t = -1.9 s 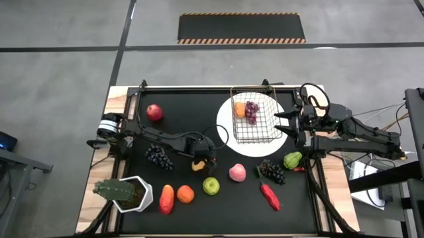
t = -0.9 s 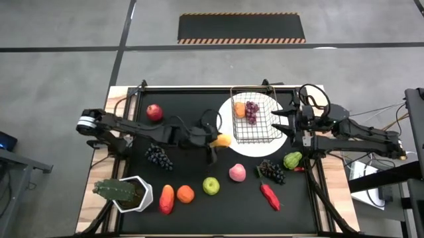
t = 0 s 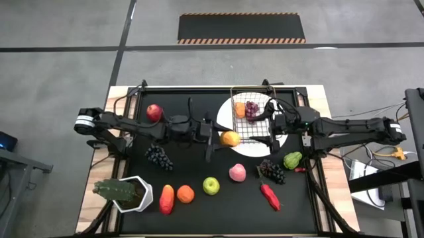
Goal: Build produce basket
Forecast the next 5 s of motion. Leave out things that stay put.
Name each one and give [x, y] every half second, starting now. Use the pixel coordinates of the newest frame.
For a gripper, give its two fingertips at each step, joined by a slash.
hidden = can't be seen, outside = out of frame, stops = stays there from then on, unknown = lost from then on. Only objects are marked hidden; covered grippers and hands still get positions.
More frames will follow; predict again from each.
yellow mango: [229, 139] [227, 130] [227, 127] [227, 126] [227, 125] [237, 111] [250, 97] [251, 97] [253, 98] [259, 99] [264, 100]
left gripper: [233, 130]/[231, 146] [229, 121]/[229, 136] [228, 119]/[229, 134] [227, 117]/[229, 133] [226, 115]/[228, 132] [225, 113]/[226, 131] stops
right gripper: [248, 120]/[248, 138] [239, 119]/[241, 138] [233, 119]/[234, 136] [228, 119]/[229, 133] [228, 119]/[229, 132] [240, 106]/[236, 117] [254, 93]/[245, 102] [255, 93]/[246, 102] [258, 95]/[249, 103] [264, 97]/[254, 104] [268, 99]/[258, 104]

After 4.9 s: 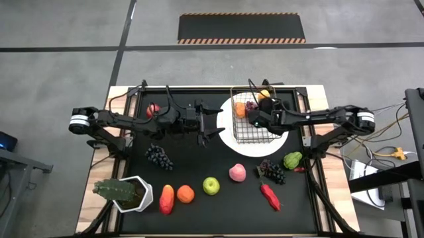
left gripper: [223, 110]/[225, 129] [224, 114]/[225, 132] [224, 117]/[226, 134] [219, 123]/[221, 138] [209, 128]/[210, 140] [197, 130]/[197, 141] [197, 130]/[197, 141] [191, 135]/[190, 147] [187, 145]/[184, 157] [190, 172]/[182, 184] [188, 186]/[178, 199]
right gripper: [268, 99]/[258, 104] [269, 100]/[258, 105] [269, 101]/[258, 105] [270, 100]/[257, 105] [266, 100]/[255, 108] [258, 100]/[250, 116] [249, 131]/[249, 133] [255, 132]/[255, 134] [259, 133]/[259, 135] stops

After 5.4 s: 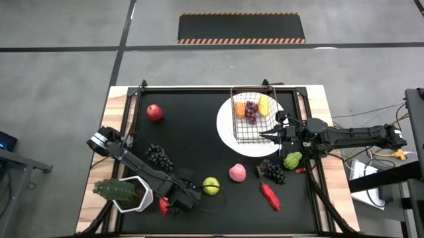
round orange: hidden hidden hidden [190, 186] [206, 167] [218, 144] [219, 136] [219, 136] [219, 132] stops
left gripper: [189, 186]/[179, 200] [190, 187]/[179, 200] [190, 187]/[180, 199] [191, 183]/[184, 196] [209, 159]/[203, 175] [218, 135]/[217, 152] [217, 127]/[220, 145] [217, 127]/[220, 144] [215, 124]/[220, 140] stops
right gripper: [259, 133]/[259, 135] [259, 133]/[259, 135] [259, 133]/[259, 135] [259, 133]/[259, 135] [255, 132]/[256, 137] [244, 128]/[246, 141] [233, 126]/[235, 142] [223, 126]/[225, 141] [222, 122]/[224, 138] [221, 118]/[222, 135] [221, 119]/[222, 134]

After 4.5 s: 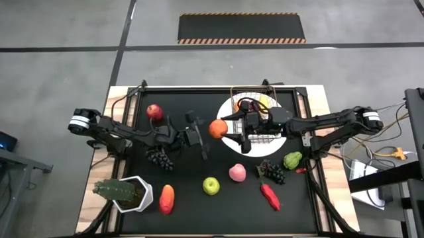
round orange: [218, 129] [218, 129] [218, 129] [218, 129] [218, 130] [219, 131] [231, 120] [250, 116] [246, 121] stops
right gripper: [221, 118]/[222, 135] [221, 119]/[222, 134] [221, 120]/[221, 133] [220, 121]/[221, 133] [219, 122]/[220, 134] [221, 123]/[221, 135] [234, 113]/[232, 125] [252, 108]/[247, 118] [249, 113]/[243, 123] stops

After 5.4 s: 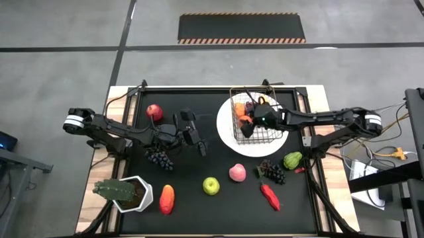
yellow mango: [263, 106] [262, 112] [262, 116] stops
dark blue grape bunch: [158, 157] [158, 157] [158, 157] [158, 157] [158, 157] [158, 157] [159, 157] [167, 154] [190, 144] [211, 136] [221, 135]
left gripper: [211, 114]/[219, 137] [209, 118]/[217, 139] [189, 135]/[190, 153] [164, 147]/[159, 163] [162, 149]/[156, 165] [161, 152]/[156, 163] [161, 153]/[158, 161] [168, 150]/[165, 158] [189, 138]/[188, 146] [210, 131]/[210, 139] [219, 130]/[220, 138]
right gripper: [247, 112]/[240, 124] [248, 110]/[242, 119] [248, 120]/[246, 128] [248, 122]/[246, 130] [248, 123]/[246, 130] [248, 123]/[246, 130] [248, 123]/[246, 130] [247, 123]/[246, 131] [242, 125]/[241, 132] [237, 125]/[237, 135] [227, 128]/[229, 142]

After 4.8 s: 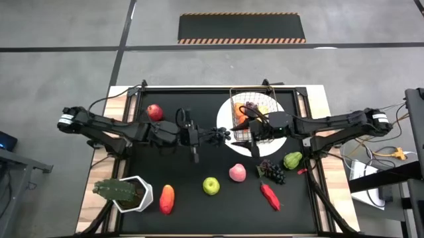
dark blue grape bunch: [218, 136] [226, 134] [225, 133] [224, 132] [225, 130] [240, 109] [251, 101] [250, 101] [246, 104] stops
left gripper: [217, 131]/[217, 138] [223, 130]/[224, 137] [222, 128]/[224, 138] [222, 127]/[224, 139] [217, 126]/[220, 140] [209, 124]/[213, 139] [206, 122]/[211, 136] stops
right gripper: [229, 130]/[231, 143] [224, 126]/[226, 140] [224, 127]/[225, 137] [223, 128]/[224, 135] [225, 126]/[225, 131] [240, 106]/[238, 111] [251, 99]/[248, 104] [251, 99]/[247, 104] [251, 99]/[243, 107] [251, 98]/[242, 109] [253, 111]/[246, 128]

